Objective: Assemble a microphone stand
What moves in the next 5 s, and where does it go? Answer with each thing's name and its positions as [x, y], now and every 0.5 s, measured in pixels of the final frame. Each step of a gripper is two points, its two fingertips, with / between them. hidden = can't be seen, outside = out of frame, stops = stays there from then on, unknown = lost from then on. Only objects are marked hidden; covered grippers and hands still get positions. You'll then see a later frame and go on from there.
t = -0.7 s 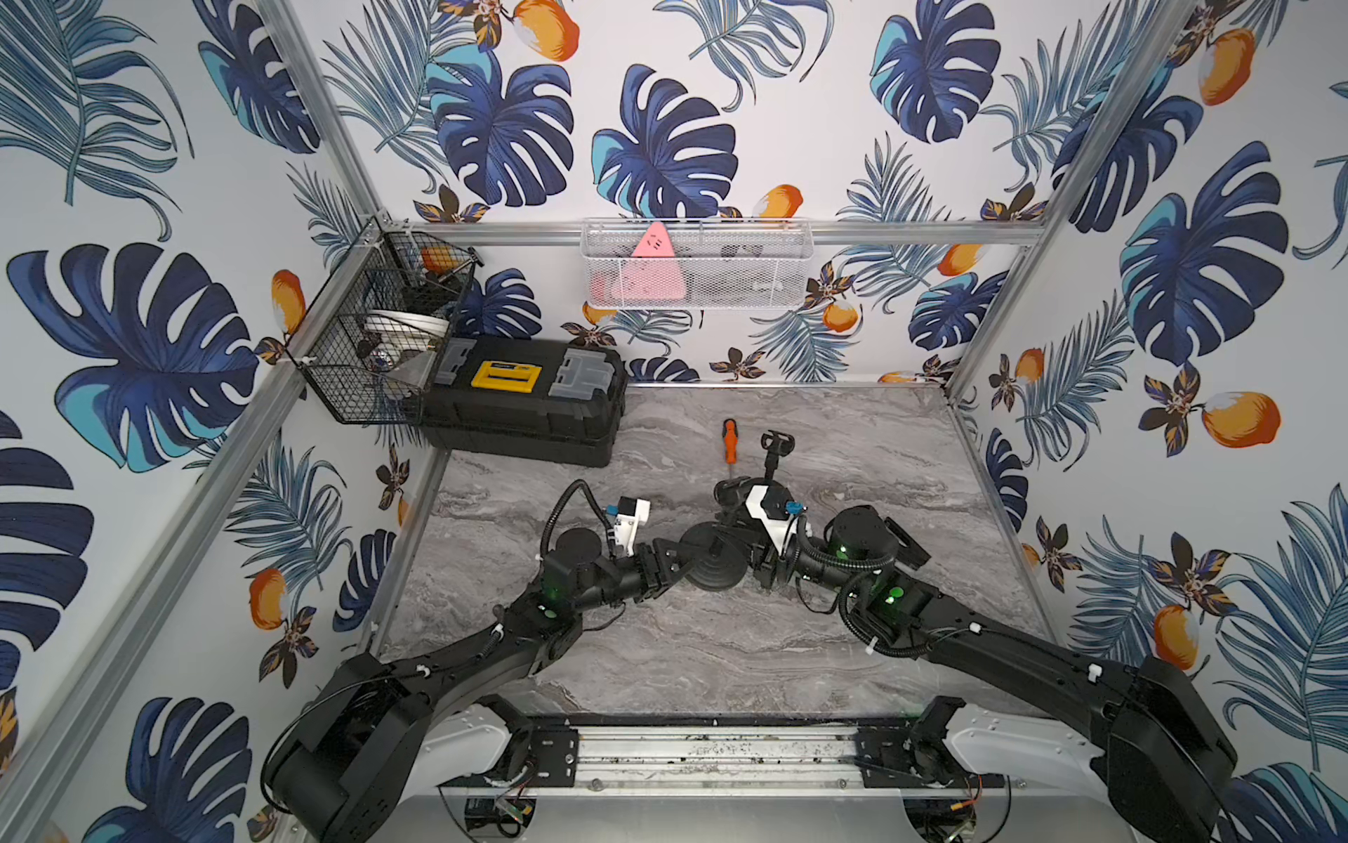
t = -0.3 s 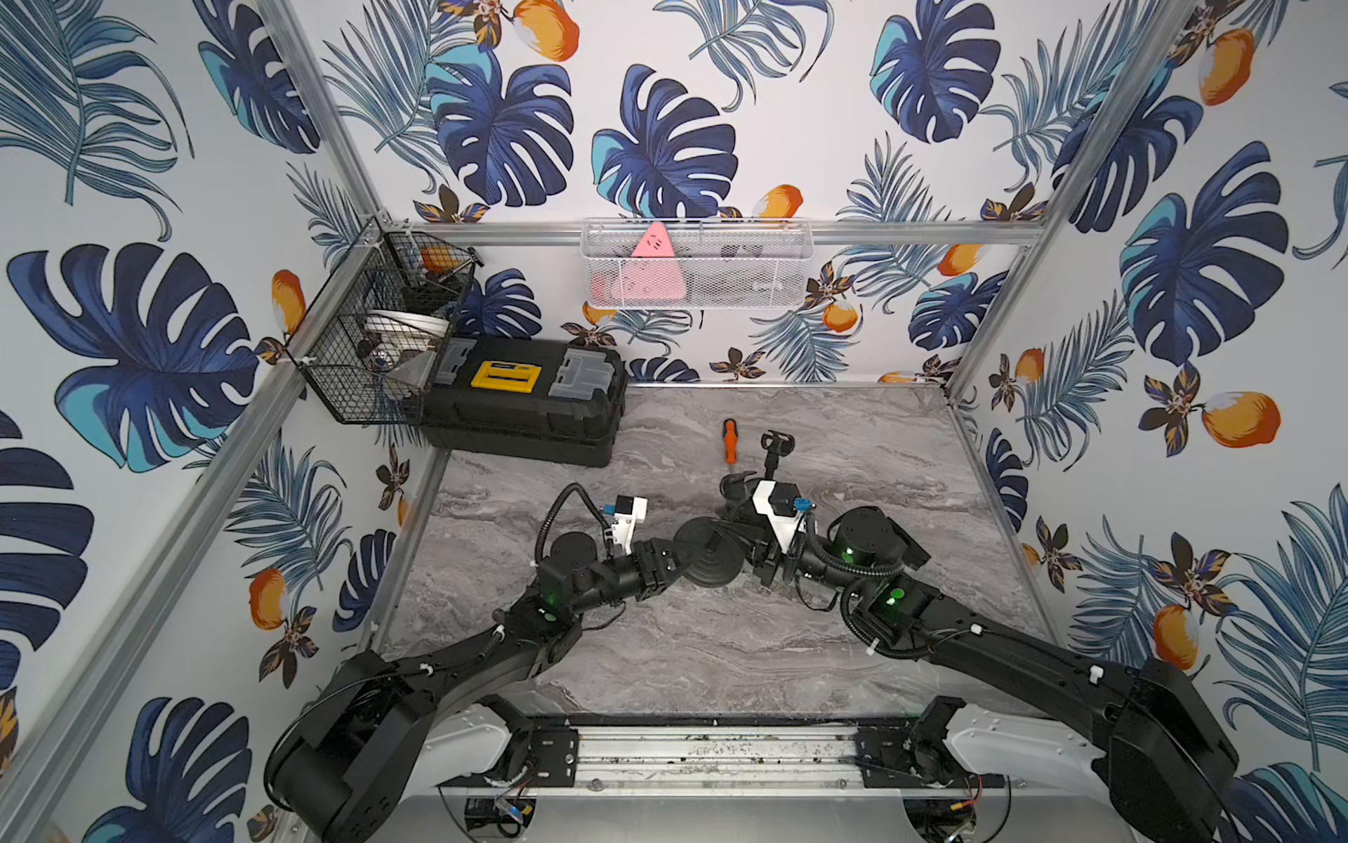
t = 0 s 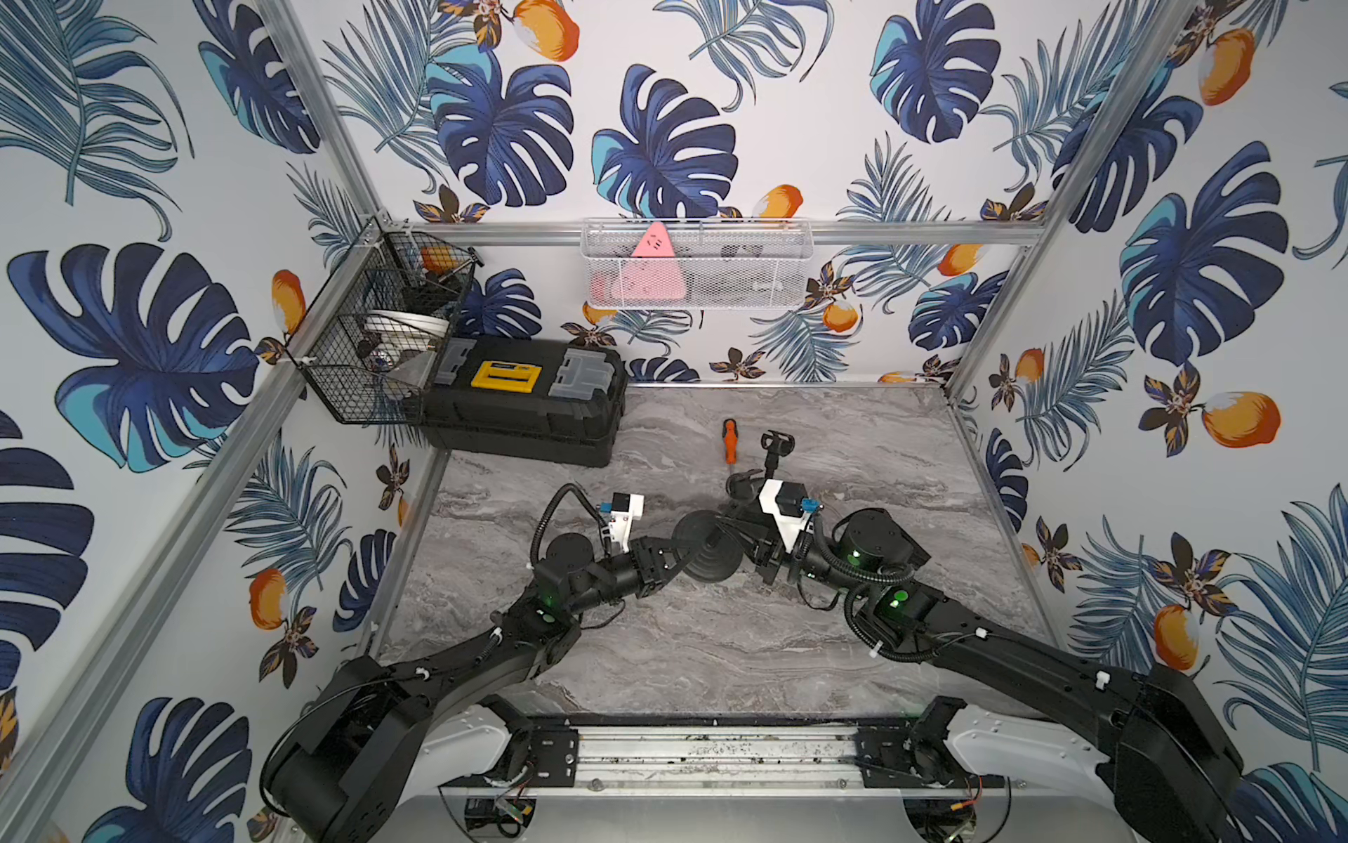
black microphone stand with round base: [720, 540] [698, 495] [673, 443] [653, 414] [648, 438] [646, 470] [645, 502] [640, 511] [633, 516] [628, 521] [624, 523]
robot's left gripper: [697, 549]/[699, 547] [688, 528]/[690, 525] [646, 467]/[649, 463] [615, 429]/[622, 425] [611, 463]/[615, 459] [619, 521]/[621, 515] [630, 536]/[631, 531] [632, 537]/[633, 529] [624, 545]/[628, 530] [606, 549]/[620, 528] [565, 567]/[591, 539]
robot's right gripper: [716, 516]/[722, 508] [718, 524]/[737, 498] [744, 558]/[763, 539] [754, 568]/[773, 550] [753, 574]/[771, 557] [756, 574]/[775, 558] [759, 577]/[778, 561] [758, 578]/[778, 562] [763, 578]/[783, 561] [767, 579]/[795, 559] [780, 569]/[812, 551]

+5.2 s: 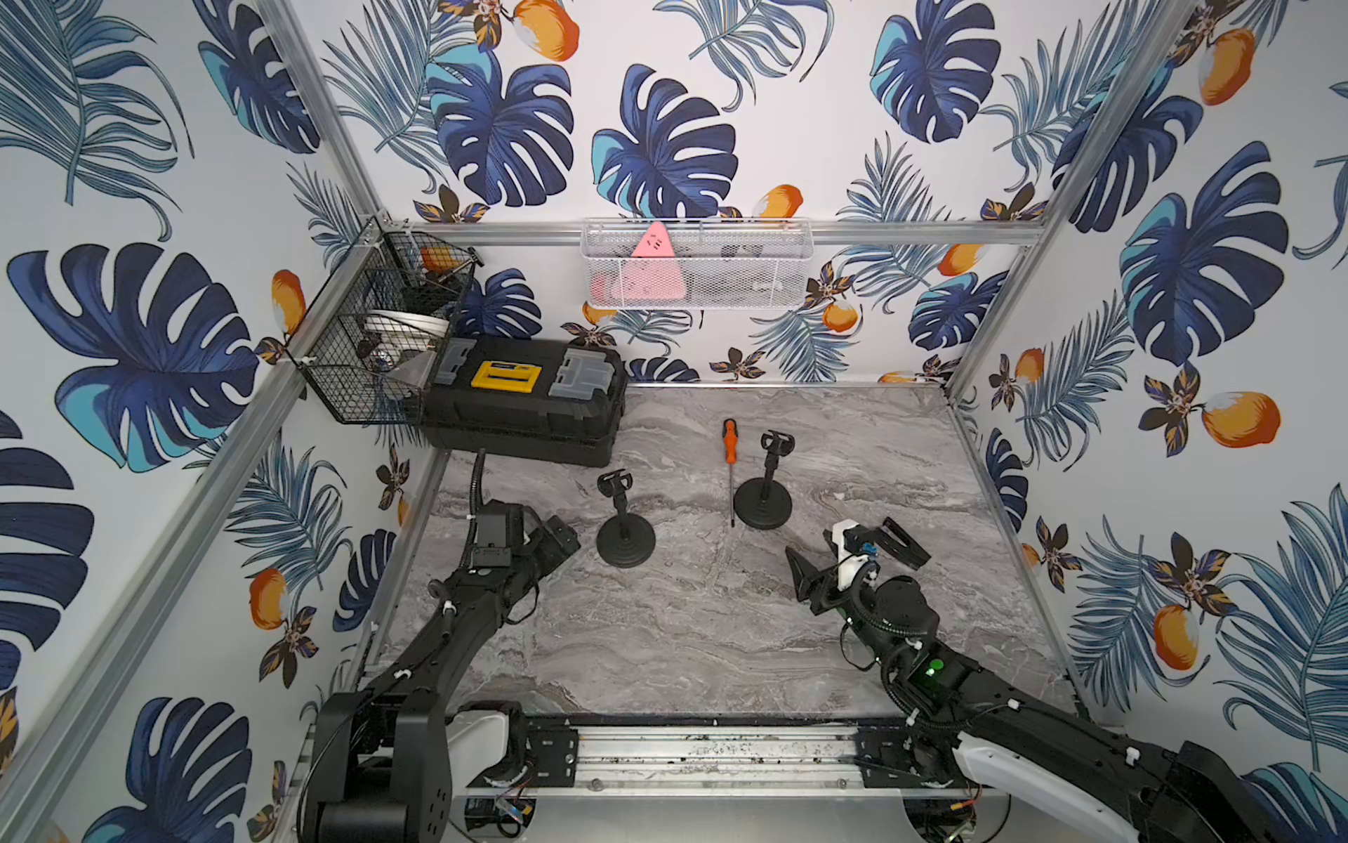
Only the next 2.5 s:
robot's left gripper: [536, 564]/[574, 532] [506, 541]/[555, 528] [509, 518]/[561, 514] [514, 511]/[563, 507] [532, 502]/[581, 504] [538, 502]/[586, 505]
robot's right gripper: [789, 547]/[825, 534] [880, 504]/[917, 511] [876, 512]/[908, 519] [875, 501]/[907, 507] [863, 503]/[897, 509] [861, 499]/[907, 507]

